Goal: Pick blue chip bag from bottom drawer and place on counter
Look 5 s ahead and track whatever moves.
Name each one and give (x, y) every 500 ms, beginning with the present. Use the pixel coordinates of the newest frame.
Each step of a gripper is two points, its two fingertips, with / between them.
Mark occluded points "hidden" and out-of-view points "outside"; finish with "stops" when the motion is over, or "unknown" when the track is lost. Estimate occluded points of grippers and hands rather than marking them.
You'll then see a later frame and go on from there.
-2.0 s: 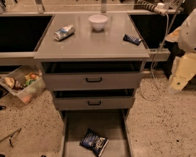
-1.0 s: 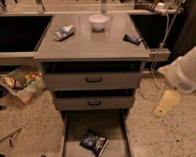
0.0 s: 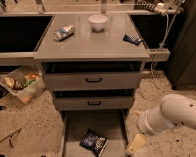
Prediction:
blue chip bag: (94, 143) (94, 143) (94, 143) (94, 143) (94, 143) (94, 143) (94, 143) (94, 143) (94, 143) (93, 143) (90, 143)
robot gripper with yellow fingers: (128, 152)/(135, 112) (124, 154)/(131, 118) (120, 156)/(126, 125) (114, 155)/(123, 128) (108, 152)/(119, 126) (104, 151)/(115, 127) (102, 151)/(113, 128) (97, 153)/(109, 130) (93, 155)/(104, 133) (88, 155)/(101, 135) (85, 154)/(97, 136)

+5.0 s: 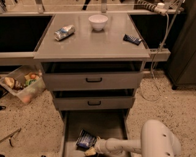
blue chip bag: (90, 143) (87, 144) (87, 144) (89, 140) (90, 130) (87, 119) (83, 109) (79, 92) (77, 86) (70, 65) (63, 42)
robot gripper with yellow fingers: (85, 154)/(97, 136) (86, 150)/(94, 138) (86, 149)/(92, 141) (89, 145)/(95, 137) (92, 136)/(97, 127) (88, 126)/(94, 116) (85, 115)/(91, 105) (81, 100)/(88, 89) (80, 94)/(87, 83) (74, 74)/(82, 62) (68, 53)/(77, 40)

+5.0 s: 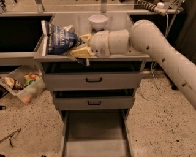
blue chip bag: (63, 42) (60, 33) (63, 36) (68, 40) (71, 36) (74, 32) (82, 27) (87, 30) (92, 33) stops
robot gripper with yellow fingers: (68, 53)/(77, 40) (64, 44)/(73, 31) (67, 46)/(75, 34) (71, 48)/(78, 37) (74, 45)/(81, 34) (77, 41)/(84, 31) (85, 36)/(91, 26) (89, 38)/(96, 29) (93, 41)/(100, 32) (94, 41)/(100, 32) (92, 43)/(102, 32)

